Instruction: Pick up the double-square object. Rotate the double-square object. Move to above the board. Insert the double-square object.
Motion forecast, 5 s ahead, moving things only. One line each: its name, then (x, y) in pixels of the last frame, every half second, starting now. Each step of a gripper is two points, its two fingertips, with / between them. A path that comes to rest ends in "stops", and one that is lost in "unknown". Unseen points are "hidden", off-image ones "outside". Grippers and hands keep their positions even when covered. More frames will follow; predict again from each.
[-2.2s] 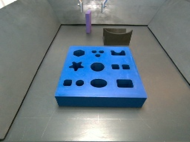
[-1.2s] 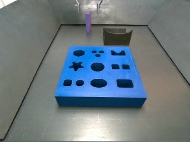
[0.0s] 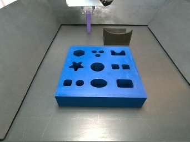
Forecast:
purple double-square peg: (88, 22) (88, 21) (88, 20) (84, 14) (80, 7) (75, 0) stops
gripper: (93, 20)/(86, 20) (93, 19)/(86, 20) (93, 18)/(86, 19) (88, 14)/(80, 15) (83, 3)/(74, 4) outside outside outside outside outside outside

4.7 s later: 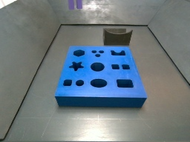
purple double-square peg: (75, 0) (75, 0) (74, 5) (75, 12) (76, 21) (76, 29) (77, 31) stops
gripper: outside outside outside (76, 13)/(76, 10) (77, 22)/(77, 19) (77, 29)/(78, 26) (77, 31)/(79, 23) (76, 20)/(78, 13) (78, 18)/(74, 12) (82, 18)/(71, 13) (84, 17)/(69, 13)

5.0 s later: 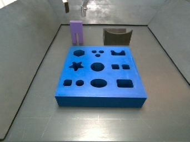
purple double-square peg: (77, 31) (77, 31) (77, 31) (77, 31) (77, 31) (78, 24) (79, 15) (80, 5) (81, 0) hidden hidden
gripper: (84, 17)/(69, 13) (86, 15)/(67, 15) (86, 15)/(67, 15) (86, 23)/(67, 23) (86, 30)/(68, 31) (83, 24)/(75, 24) (84, 11)/(76, 11) outside outside outside outside

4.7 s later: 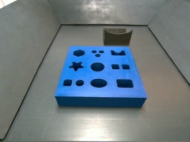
purple double-square peg: hidden hidden hidden hidden hidden hidden (99, 0) (108, 0) (117, 10) (121, 25) (123, 37)
gripper: outside outside outside outside outside outside outside outside (126, 7)/(110, 9) (130, 26)/(115, 28) (131, 40)/(118, 41)

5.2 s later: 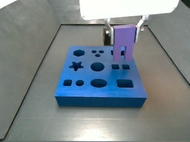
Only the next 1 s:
purple double-square peg: (124, 42) (122, 47) (121, 52)
gripper: (131, 43)/(118, 44) (128, 48)/(115, 49) (128, 54)/(115, 55)

